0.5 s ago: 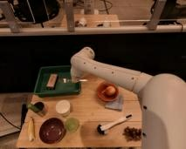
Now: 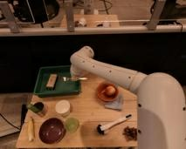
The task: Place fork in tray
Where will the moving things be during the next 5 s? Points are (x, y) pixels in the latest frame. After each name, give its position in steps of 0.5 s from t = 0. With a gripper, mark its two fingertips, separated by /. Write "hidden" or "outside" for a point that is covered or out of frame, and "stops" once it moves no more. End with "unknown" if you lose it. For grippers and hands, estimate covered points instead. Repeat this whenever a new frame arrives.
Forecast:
silver metal fork: (73, 79) (72, 78) (71, 78) (71, 78) (70, 77) (69, 77) (70, 77) (71, 79) (72, 80) (71, 76) (69, 76)
robot's right gripper: (73, 80)/(73, 79) (72, 78)/(71, 77) (69, 79)/(69, 77) (69, 79)/(69, 77) (69, 79)/(69, 76) (69, 79)/(69, 76) (70, 78)/(70, 76) (71, 80)/(71, 79) (73, 80)/(73, 79) (72, 77)/(72, 76) (68, 77)/(68, 76)

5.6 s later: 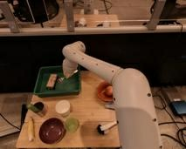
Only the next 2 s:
silver metal fork: (67, 77) (67, 77) (67, 78) (67, 80) (67, 86)
robot's right gripper: (66, 78)/(66, 77) (66, 79)/(65, 79) (67, 82)/(63, 78) (71, 86)/(61, 74) (71, 86)/(61, 73)

